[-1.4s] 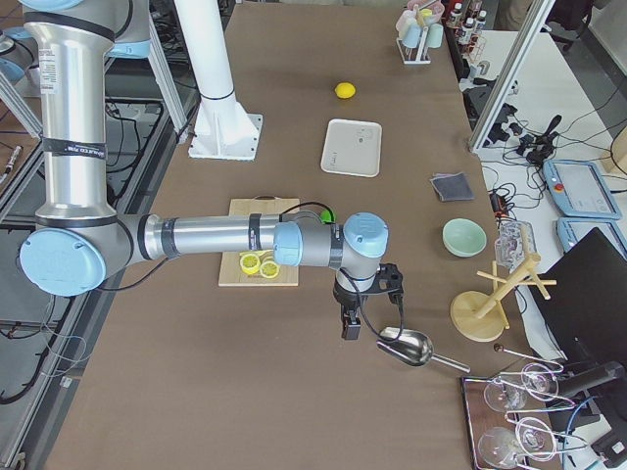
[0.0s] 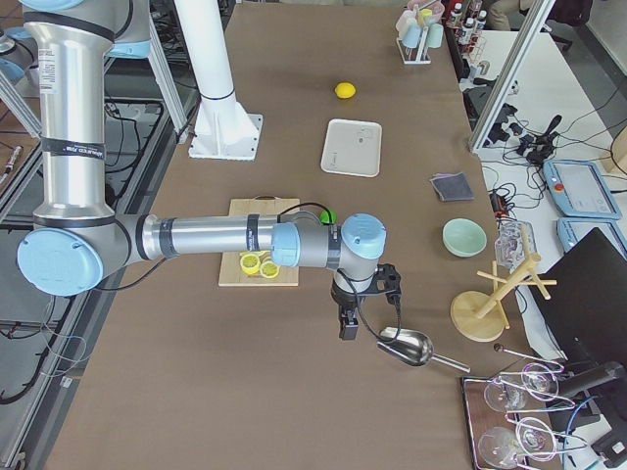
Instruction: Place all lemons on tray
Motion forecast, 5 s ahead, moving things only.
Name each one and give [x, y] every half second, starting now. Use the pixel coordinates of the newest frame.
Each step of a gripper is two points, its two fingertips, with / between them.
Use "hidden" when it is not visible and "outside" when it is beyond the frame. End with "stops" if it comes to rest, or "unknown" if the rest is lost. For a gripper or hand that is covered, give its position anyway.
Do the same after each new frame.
robot's left gripper: outside outside outside outside/[365, 3] [369, 17]/[368, 23] [367, 30]/[367, 37] [367, 36]/[367, 43] [364, 44]/[364, 52] stops
robot's right gripper: [339, 302]/[343, 335] [342, 294]/[347, 327] [360, 272]/[364, 305] [364, 254]/[369, 285] [366, 241]/[370, 270] [361, 224]/[364, 251] [352, 213]/[355, 237] [346, 201]/[348, 223] [336, 200]/[338, 222] [329, 203]/[332, 225] [328, 205]/[330, 226]

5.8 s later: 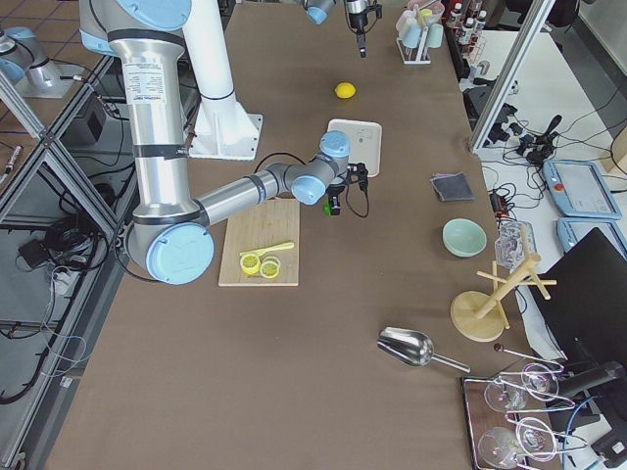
yellow lemon: [345, 90] [345, 90] [345, 90] [345, 90] [345, 90] [349, 94] [353, 98] [357, 101] hidden hidden hidden
green lime: [331, 208] [335, 200] [339, 192] [342, 182] [346, 172] [347, 166] [349, 161] [351, 156] [355, 155] stops
robot's left gripper: [362, 51]/[362, 58] [361, 58]/[361, 66] [353, 71]/[353, 80] [347, 79]/[346, 88] [343, 84]/[342, 94] [342, 87]/[341, 93] [349, 84]/[349, 90] [349, 105]/[349, 112] [342, 118]/[343, 125] [343, 121]/[343, 128] [350, 113]/[350, 122]
robot's right gripper: [331, 196]/[333, 213] [335, 188]/[338, 205] [339, 180]/[342, 197] [344, 170]/[346, 187] [346, 162]/[348, 178] [346, 158]/[349, 174] [346, 149]/[347, 164] [352, 147]/[353, 162] [356, 146]/[357, 160] [356, 144]/[357, 159] [357, 135]/[357, 155]

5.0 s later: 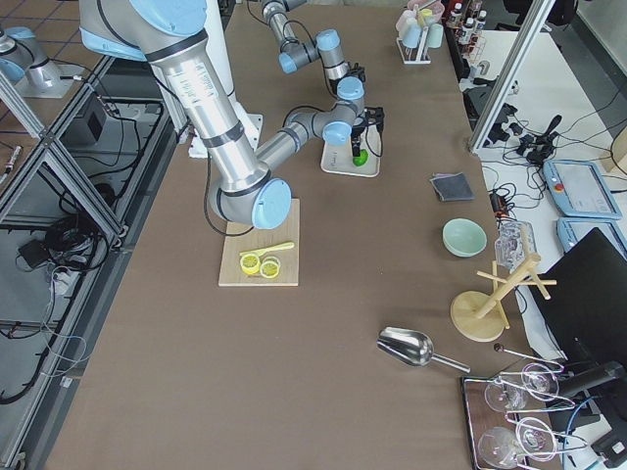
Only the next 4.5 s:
robot's left gripper: [350, 113]/[350, 122] [372, 78]/[369, 87] [385, 46]/[377, 56] [391, 21]/[381, 33] [377, 11]/[370, 22] outside outside stops
robot's right gripper: [357, 135]/[357, 155] [363, 121]/[364, 142] [378, 150]/[384, 172] [394, 198]/[403, 222] [386, 278]/[398, 307] [376, 293]/[385, 325] [378, 291]/[387, 323] stops

